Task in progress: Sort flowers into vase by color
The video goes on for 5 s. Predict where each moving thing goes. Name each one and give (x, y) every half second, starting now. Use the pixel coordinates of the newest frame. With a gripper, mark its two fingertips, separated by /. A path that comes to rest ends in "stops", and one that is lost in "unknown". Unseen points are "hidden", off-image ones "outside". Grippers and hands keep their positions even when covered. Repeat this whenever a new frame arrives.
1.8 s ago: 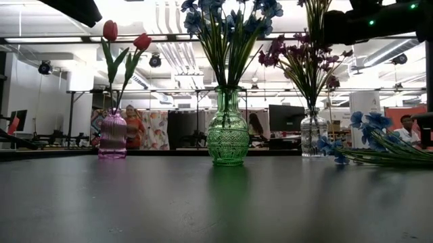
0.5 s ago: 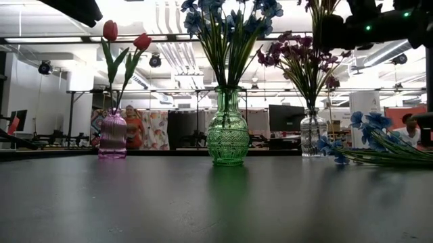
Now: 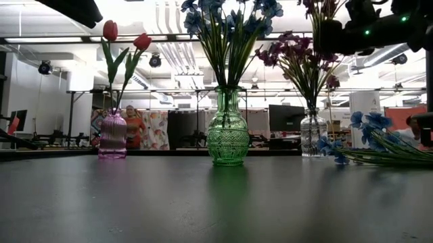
purple flower bunch: (318, 51) (315, 57) (313, 62) (311, 66) (311, 71) (314, 74) (318, 74) (319, 74) (321, 74) (323, 74) (325, 74)
right gripper: (315, 47)/(317, 43) (313, 53)/(315, 49) (309, 61)/(311, 57) (308, 65)/(310, 61) (308, 71)/(311, 66) (309, 76)/(312, 71) (308, 83)/(313, 77) (311, 87)/(315, 81) (328, 95)/(321, 90) (355, 102)/(338, 99) (386, 115)/(367, 107)

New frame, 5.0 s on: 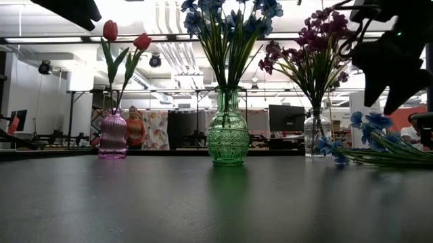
blue flower bunch: (384, 146) (383, 146) (381, 145) (374, 138) (359, 122) (335, 11) (288, 2) hidden (236, 15) (233, 28) (232, 39)
left gripper: (91, 31)/(101, 20) (92, 31)/(101, 19) (93, 30)/(102, 18) (94, 29)/(103, 17) (95, 28)/(104, 16) (96, 28)/(105, 15) (102, 22)/(108, 12) (111, 12)/(113, 7) stops
right gripper: (386, 115)/(367, 107) (401, 139)/(384, 129) (416, 163)/(400, 151) (417, 166)/(404, 157) (398, 140)/(388, 137) (379, 47)/(372, 42) (340, 14)/(336, 9) outside outside (230, 16)/(233, 12) (229, 33)/(232, 28)

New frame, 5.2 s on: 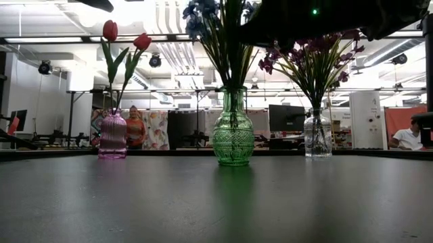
blue flower bunch: (233, 44) (238, 52) (243, 61) (243, 65) (245, 65) (245, 66) (246, 66) stops
blue flower bunch: (230, 57) (235, 58) (239, 60) stops
green glass vase: (233, 130) (238, 130) (243, 130) stops
left gripper: (111, 11)/(113, 7) (111, 11)/(113, 7) (112, 11)/(114, 7) (112, 11)/(114, 7) (112, 11)/(114, 7) (111, 13)/(113, 8) (110, 14)/(113, 9) (109, 15)/(112, 10) (107, 18)/(110, 13) (106, 21)/(109, 16) (108, 25)/(115, 9)
right gripper: (230, 38)/(233, 34) (235, 48)/(238, 43) (239, 57)/(242, 53) (238, 61)/(242, 56) (240, 62)/(242, 55) (237, 54)/(240, 47) (234, 46)/(238, 39) (233, 40)/(238, 34) (242, 44)/(247, 36) (253, 46)/(257, 37) (283, 41)/(283, 35)

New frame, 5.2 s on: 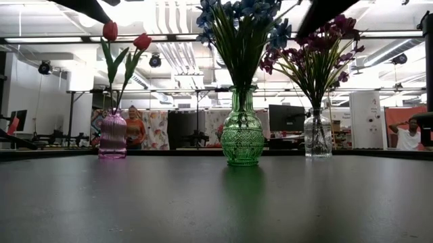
red tulip: hidden hidden hidden hidden hidden (431, 153) (426, 153) (413, 148) (409, 157) (407, 157) (405, 153)
left gripper: (109, 26)/(120, 3) (100, 30)/(107, 9) (101, 29)/(104, 10) (102, 29)/(102, 12) (108, 26)/(108, 10) (110, 25)/(109, 9) (111, 24)/(110, 7) (110, 22)/(112, 18) (109, 22)/(112, 17) (111, 21)/(114, 16) (110, 16)/(114, 10)
right gripper: (300, 38)/(297, 33) (396, 63)/(393, 53) (421, 93)/(416, 86) outside outside outside outside outside outside outside outside

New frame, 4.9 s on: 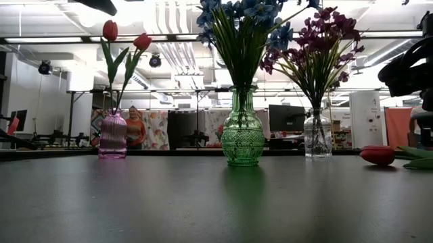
red tulip: (406, 157) (401, 134) hidden hidden (223, 14) (218, 17) (199, 11) hidden hidden (122, 15) (129, 22)
left gripper: (114, 16)/(116, 11) (97, 13)/(102, 7) outside outside outside outside outside outside outside outside (133, 4)/(135, 3)

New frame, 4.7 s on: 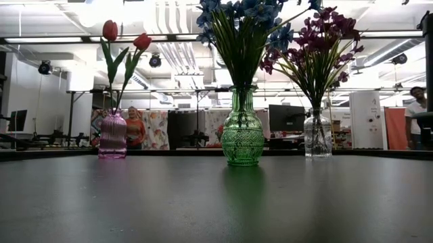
red tulip: (122, 15) (133, 27) (132, 32) (124, 44) (120, 47) (121, 50) (122, 53) (123, 55) (123, 55) (123, 56) (122, 69)
left gripper: outside (133, 4)/(135, 3) (131, 12)/(135, 10) (124, 25)/(129, 23) (120, 25)/(125, 23) (121, 27)/(126, 25) (123, 30)/(128, 28) (124, 31)/(129, 29) (124, 31)/(129, 29) (124, 31)/(129, 29) (118, 32)/(131, 29)

